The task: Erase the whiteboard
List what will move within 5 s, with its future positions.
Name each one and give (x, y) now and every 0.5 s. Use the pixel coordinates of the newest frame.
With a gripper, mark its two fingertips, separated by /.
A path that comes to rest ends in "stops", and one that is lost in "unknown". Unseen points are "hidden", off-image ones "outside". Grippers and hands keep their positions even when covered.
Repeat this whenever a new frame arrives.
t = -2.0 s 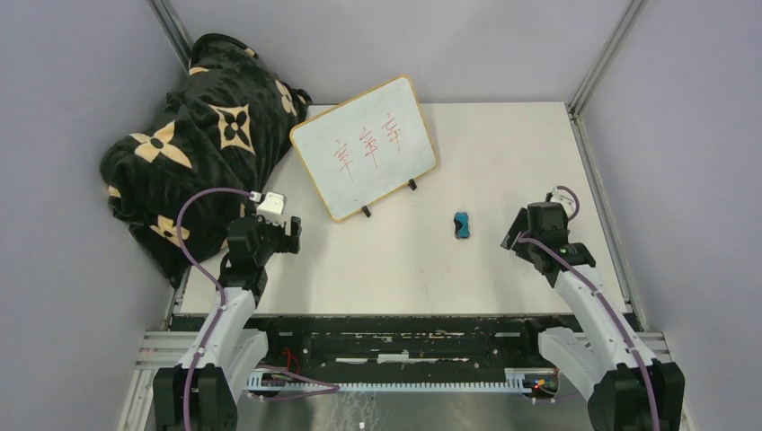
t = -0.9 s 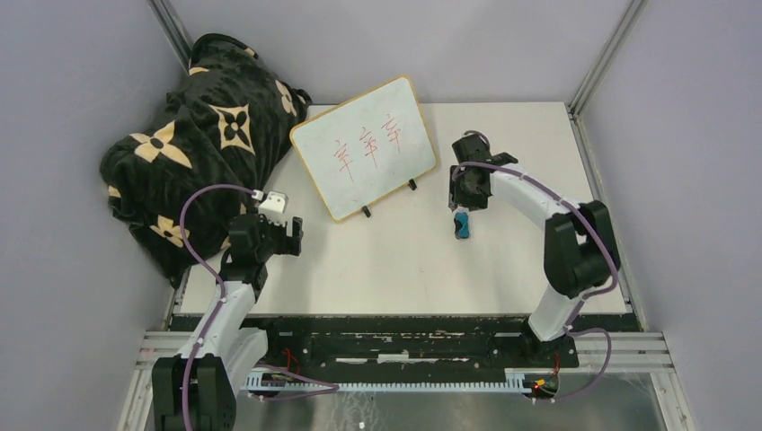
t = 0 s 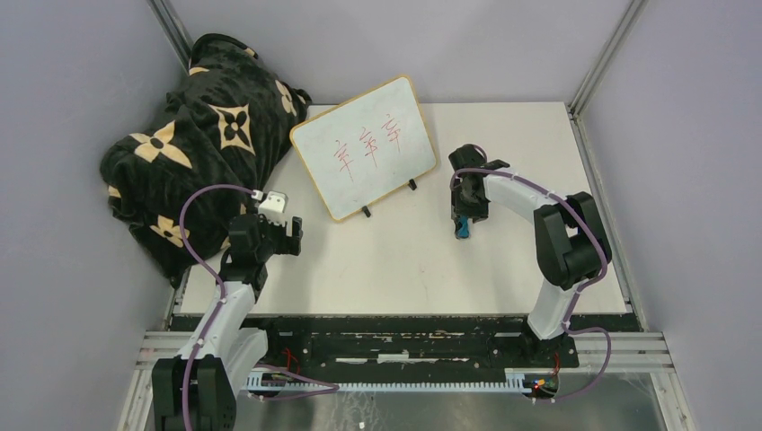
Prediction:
blue eraser: (462, 225) (461, 225) (461, 225) (460, 229) (459, 238) (455, 241) (455, 242) (450, 242) (449, 243) (454, 242) (458, 242)
robot's right gripper: (459, 220)/(472, 220) (457, 221)/(469, 221) (459, 223)/(463, 223) (461, 231)/(461, 231) (461, 238)/(461, 238) (454, 238)/(463, 239) (455, 239)/(465, 239) (449, 238)/(459, 238) (444, 240)/(453, 239) (452, 239)/(461, 238) (451, 239)/(468, 237)

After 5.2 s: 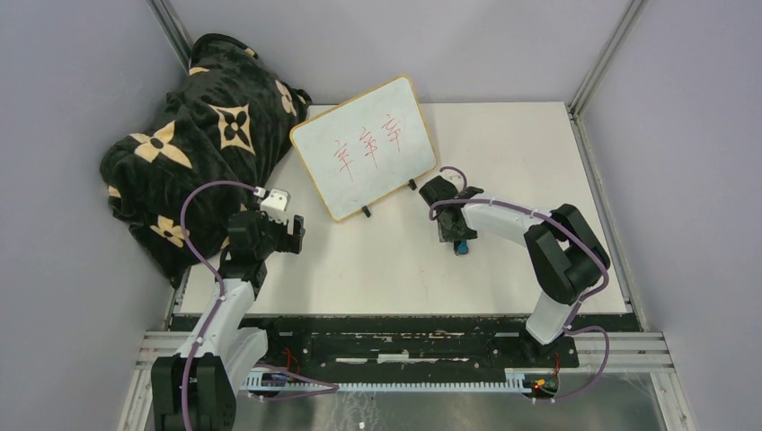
blue eraser: (460, 242) (458, 242) (454, 239) (445, 231) (444, 226) (442, 216) (433, 188) (419, 156) (407, 138) (403, 130) (405, 121)
robot's left gripper: (276, 221)/(303, 228) (276, 220)/(303, 228) (276, 211)/(303, 219) (281, 177)/(307, 187) (266, 131)/(286, 139) (282, 129)/(297, 136) (290, 126)/(303, 131) (294, 124)/(305, 129) (299, 128)/(307, 131) (303, 135)/(307, 137) (305, 138)/(307, 138)
robot's right gripper: (452, 238)/(466, 237) (457, 240)/(459, 239) (454, 236)/(456, 236) (444, 227)/(446, 227) (443, 227)/(446, 227) (441, 212)/(443, 212) (432, 184)/(434, 184) (417, 153)/(419, 153) (408, 139)/(409, 139) (401, 125)/(403, 124) (405, 121)/(407, 121)

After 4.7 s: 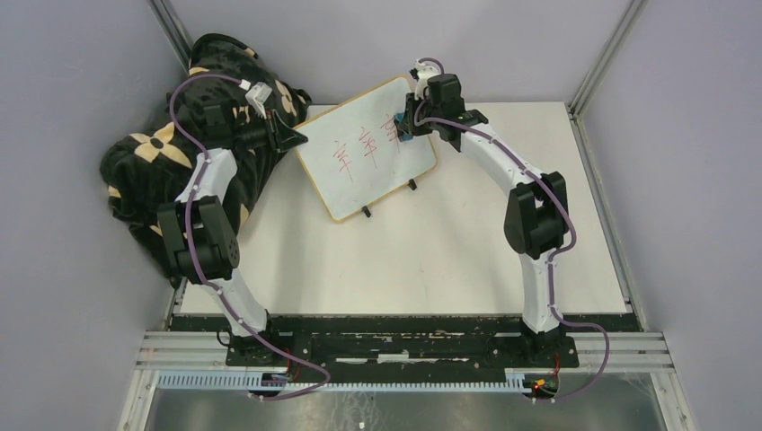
blue eraser: (402, 126) (407, 117) (401, 116) (377, 125) (367, 126) (415, 112) (376, 132) (368, 134) (387, 119) (396, 116) (366, 135)
robot's right gripper: (402, 125)/(404, 125) (407, 116)/(409, 115) (399, 115)/(401, 115) (351, 137)/(352, 136) (367, 125)/(369, 125) (416, 111)/(419, 111) (375, 132)/(376, 131) (362, 138)/(364, 137) (386, 120)/(388, 119) (394, 115)/(396, 114) (362, 138)/(364, 137)

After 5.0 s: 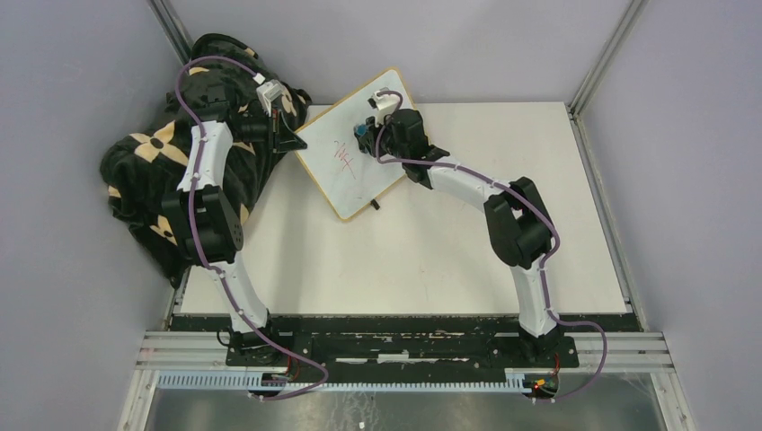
blue eraser: (363, 137) (391, 125) (402, 125) (361, 145) (375, 138) (403, 134) (364, 149) (397, 144) (410, 144) (388, 150) (379, 154)
robot's right gripper: (361, 138)/(363, 137) (378, 130)/(380, 129) (401, 124)/(403, 124) (359, 145)/(361, 144) (374, 139)/(376, 138) (401, 133)/(403, 133) (360, 151)/(362, 150) (385, 143)/(387, 142) (408, 145)/(410, 144) (376, 153)/(378, 152) (377, 154)/(379, 153)

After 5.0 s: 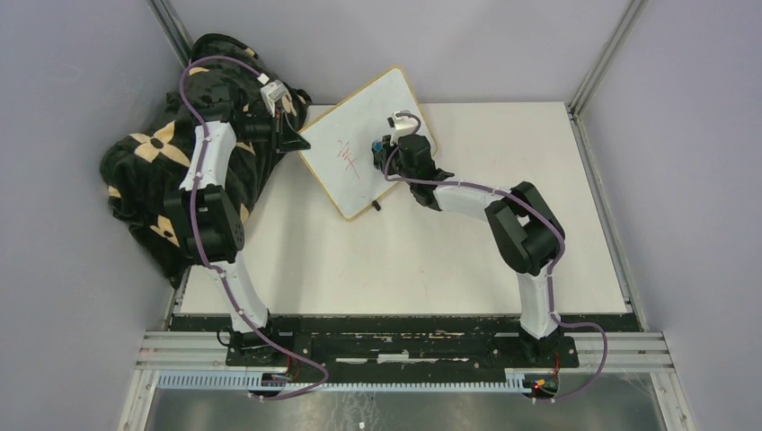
blue eraser: (380, 155) (395, 157) (393, 155) (369, 158) (394, 160) (374, 164) (341, 184) (377, 161) (362, 178) (362, 179) (377, 160)
robot's right gripper: (378, 154)/(380, 154) (396, 156)/(398, 155) (390, 155)/(392, 155) (363, 157)/(365, 156) (396, 159)/(398, 158) (374, 164)/(376, 164) (341, 183)/(343, 182) (385, 155)/(386, 154) (364, 172)/(366, 171) (362, 179)/(364, 178) (385, 161)/(387, 160)

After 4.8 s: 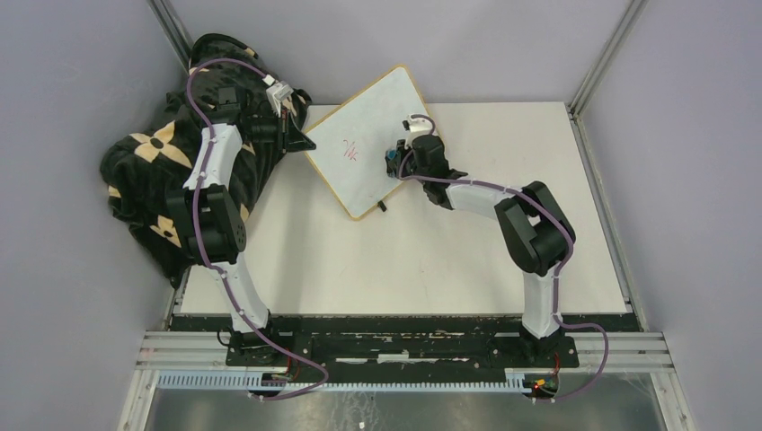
blue eraser: (393, 163) (345, 155) (365, 145) (374, 139) (345, 143) (391, 138) (337, 170) (395, 151) (409, 146) (413, 152) (419, 153)
robot's right gripper: (392, 162)/(393, 162) (344, 155)/(346, 154) (362, 147)/(363, 146) (370, 140)/(372, 140) (349, 141)/(351, 141) (392, 139)/(394, 139) (337, 169)/(339, 168) (397, 145)/(399, 145) (409, 148)/(410, 147) (414, 150)/(415, 150) (418, 151)/(420, 151)

